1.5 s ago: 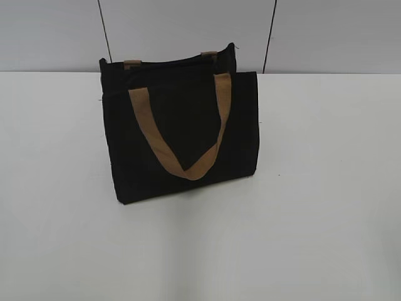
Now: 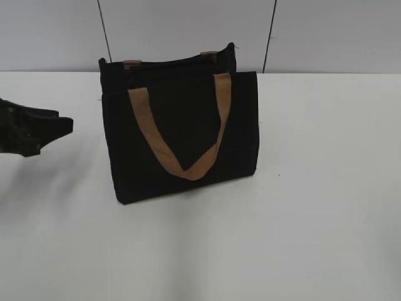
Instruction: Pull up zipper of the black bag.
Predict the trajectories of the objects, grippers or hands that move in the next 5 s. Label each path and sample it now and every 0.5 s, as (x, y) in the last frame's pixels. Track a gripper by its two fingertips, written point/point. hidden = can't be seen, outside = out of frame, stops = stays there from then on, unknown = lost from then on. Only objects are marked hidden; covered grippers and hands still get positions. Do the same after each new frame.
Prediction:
robot's left gripper: (61, 120)/(73, 128) (115, 143)/(121, 152) (130, 136)/(132, 139) (119, 126)/(120, 127) (85, 73)/(86, 74) (76, 67)/(77, 68) (75, 48)/(76, 49) (75, 47)/(76, 48) (75, 47)/(76, 47) (77, 46)/(78, 47) (79, 44)/(80, 45)
robot's right gripper: outside outside outside outside outside outside (379, 48)/outside (159, 55)/(189, 53) (83, 71)/(108, 71) (76, 84)/(99, 85) (79, 85)/(95, 87)

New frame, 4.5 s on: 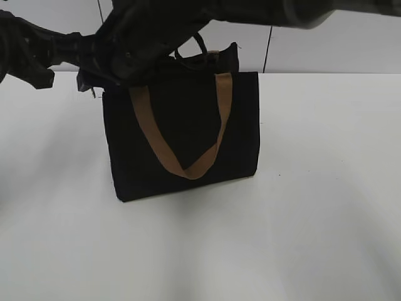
black tote bag with brown handles: (182, 125) (182, 125) (182, 125) (182, 125) (182, 125) (182, 124) (185, 123) (189, 122) (189, 122) (185, 124) (184, 125)
robot's left gripper: (77, 46)/(78, 47) (79, 44)/(80, 45) (77, 45)/(78, 46) (78, 81)/(79, 82) (62, 63)/(63, 64) (62, 65)/(63, 65) (61, 67)/(62, 67) (61, 74)/(62, 74) (61, 76)/(62, 77) (38, 73)/(65, 74) (17, 41)/(51, 42)
robot's right gripper: (76, 84)/(99, 85) (78, 85)/(95, 87) (94, 89)/(95, 89) (122, 65)/(122, 65) (106, 63)/(106, 63) (130, 65)/(131, 65) (202, 71)/(202, 71) (236, 71)/(236, 71) (258, 56)/(258, 56) (252, 51)/(284, 44) (296, 36)/(331, 25)

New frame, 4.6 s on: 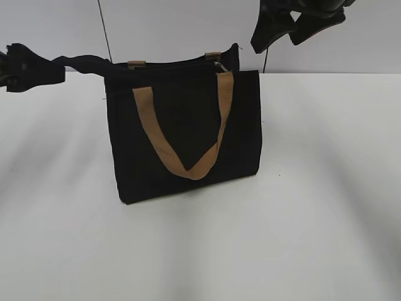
robot's left gripper: (37, 73)/(64, 73) (7, 46)/(44, 48) (25, 95)/(64, 102) (32, 127)/(68, 137) outside/(3, 162) outside stops
robot's right gripper: (256, 50)/(288, 42) (310, 45)/(346, 33) (365, 149)/outside (392, 189)/outside outside outside outside outside outside stops

